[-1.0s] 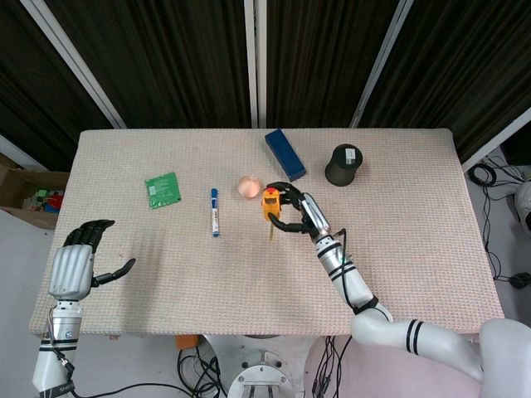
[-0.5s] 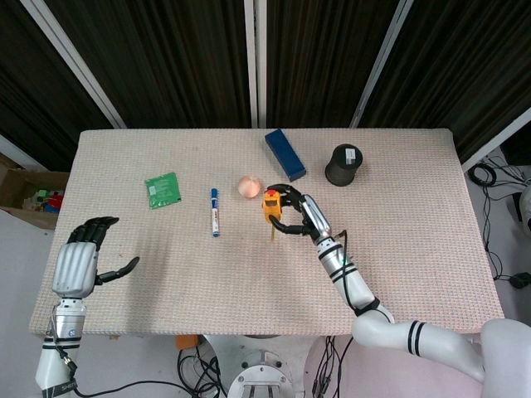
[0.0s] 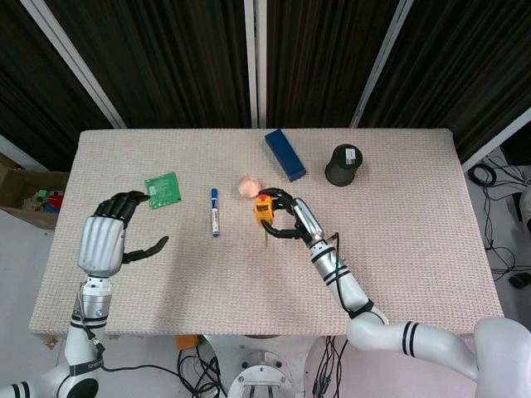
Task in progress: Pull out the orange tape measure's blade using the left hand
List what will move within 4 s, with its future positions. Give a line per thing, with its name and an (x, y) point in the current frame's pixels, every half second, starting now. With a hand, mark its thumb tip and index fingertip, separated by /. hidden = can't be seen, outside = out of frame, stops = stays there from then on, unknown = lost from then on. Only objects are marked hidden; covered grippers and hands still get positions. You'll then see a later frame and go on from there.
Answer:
orange tape measure: (264, 211) (251, 214) (249, 215) (248, 215) (249, 214) (250, 215) (250, 216) (251, 220) (255, 225)
left robot hand: (168, 237)/(149, 197) (239, 226)/(223, 192) (253, 224)/(238, 195) (252, 218)/(243, 198) (249, 214)/(245, 200) (247, 208)/(246, 201) (239, 201)/(240, 195) (209, 176)/(207, 172) (173, 157)/(171, 153)
right robot hand: (262, 221)/(260, 192) (249, 225)/(246, 196) (248, 225)/(245, 196) (248, 226)/(245, 196) (248, 225)/(246, 196) (248, 225)/(246, 196) (248, 226)/(246, 197) (250, 231)/(247, 202) (254, 237)/(251, 209)

